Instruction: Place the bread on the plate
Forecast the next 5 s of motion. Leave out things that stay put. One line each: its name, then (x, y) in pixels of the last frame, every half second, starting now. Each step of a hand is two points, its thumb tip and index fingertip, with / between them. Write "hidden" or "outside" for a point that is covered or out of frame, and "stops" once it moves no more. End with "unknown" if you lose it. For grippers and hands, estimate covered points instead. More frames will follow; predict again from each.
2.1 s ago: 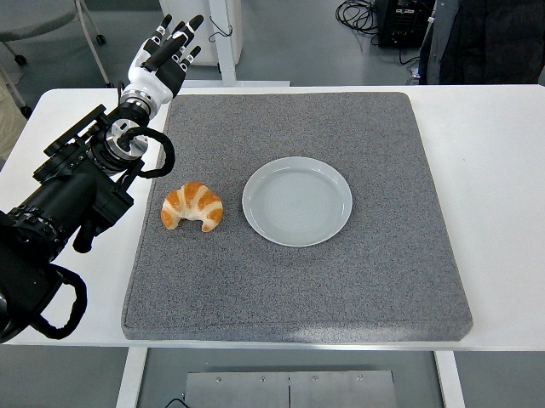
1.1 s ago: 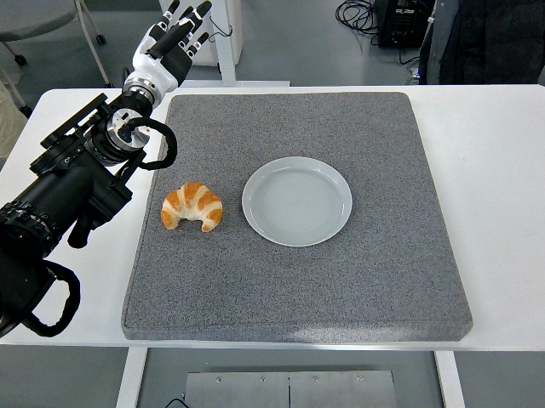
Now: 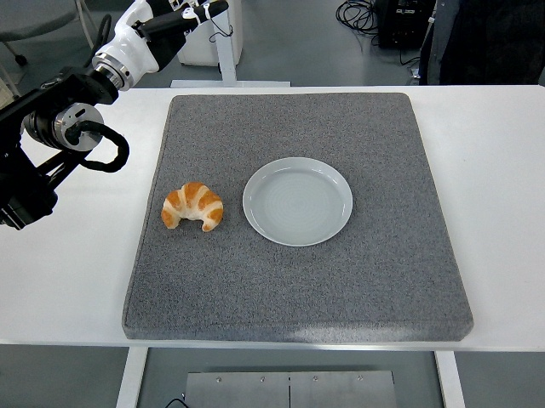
white and black robot hand: (227, 5)/(204, 0) (233, 58)/(222, 1) (217, 119)/(224, 35) (192, 162)/(218, 77) (180, 202)/(222, 129) (182, 221)/(227, 154) (189, 224)/(232, 161) (193, 219)/(233, 160) (201, 215)/(234, 176) (205, 225)/(236, 192) (203, 208)/(224, 192)

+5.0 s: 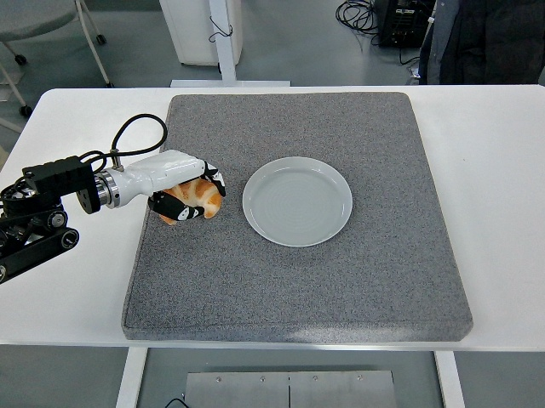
croissant: (191, 199) (190, 143) (210, 99) (240, 64) (275, 87) (299, 125) (313, 162) (314, 185) (303, 198) (295, 209) (292, 211)
white and black robot hand: (203, 211)/(224, 195) (203, 155)/(226, 139) (225, 113)/(250, 97) (254, 81)/(283, 65) (289, 102)/(319, 90) (311, 138)/(340, 130) (325, 173)/(351, 167) (325, 196)/(350, 190) (314, 208)/(338, 202) (305, 220)/(328, 213) (303, 222)/(326, 215)

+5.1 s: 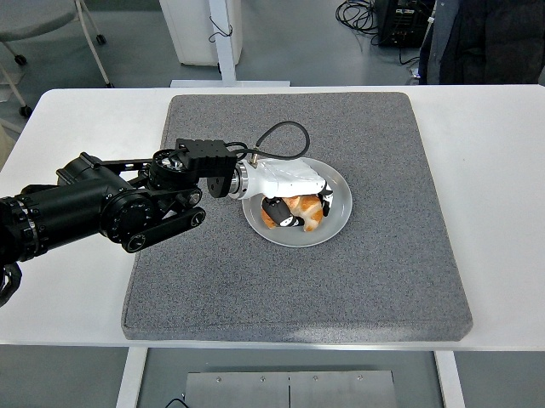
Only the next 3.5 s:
white and black robot hand: (303, 222)/(325, 215) (279, 216)/(345, 168) (300, 184)/(363, 120) (327, 146)/(385, 61) (320, 103)/(363, 3) (307, 73)/(317, 0) (270, 25)/(256, 0) (234, 11)/(207, 0)

